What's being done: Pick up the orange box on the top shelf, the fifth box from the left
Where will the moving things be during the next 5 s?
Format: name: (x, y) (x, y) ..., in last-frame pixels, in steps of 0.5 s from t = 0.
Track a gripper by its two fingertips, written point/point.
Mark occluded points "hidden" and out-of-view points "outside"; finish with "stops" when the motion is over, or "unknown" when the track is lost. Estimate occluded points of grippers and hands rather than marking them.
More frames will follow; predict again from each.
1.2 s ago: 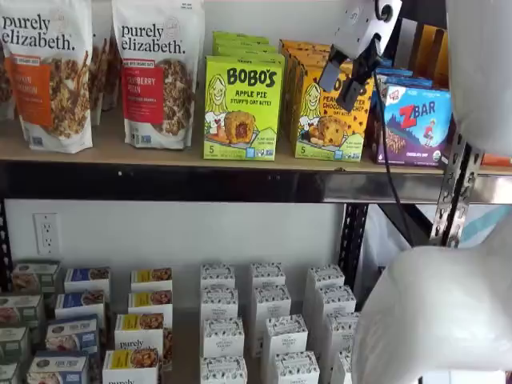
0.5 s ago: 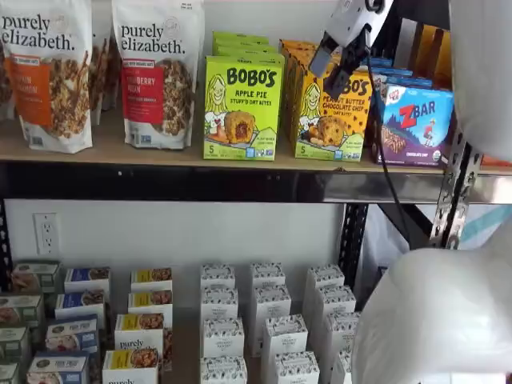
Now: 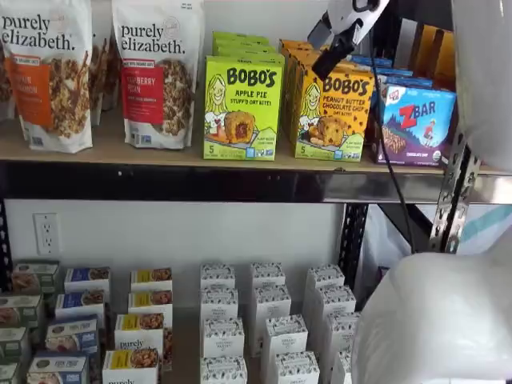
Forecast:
white gripper with black fingers: (313, 43)/(320, 75) (317, 46)/(323, 81) (322, 60)/(329, 93) (324, 66)/(334, 97) (326, 67)/(337, 97) (326, 69)/(337, 99) (326, 71)/(337, 101) (326, 72)/(337, 103) (326, 77)/(336, 105) (327, 86)/(333, 105) (327, 86)/(332, 104)

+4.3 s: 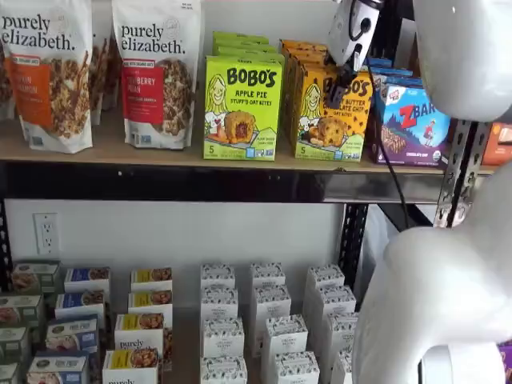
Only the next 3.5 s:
orange Bobo's peanut butter chocolate chip box: (332, 111) (332, 111) (333, 110) (333, 110) (336, 105) (340, 101) (344, 97) (353, 107)
white gripper with black fingers: (327, 86)/(333, 106) (327, 86)/(332, 105) (327, 87)/(331, 103) (326, 87)/(330, 102) (331, 81)/(335, 96) (335, 76)/(339, 91) (339, 70)/(343, 86) (348, 81)/(352, 97)

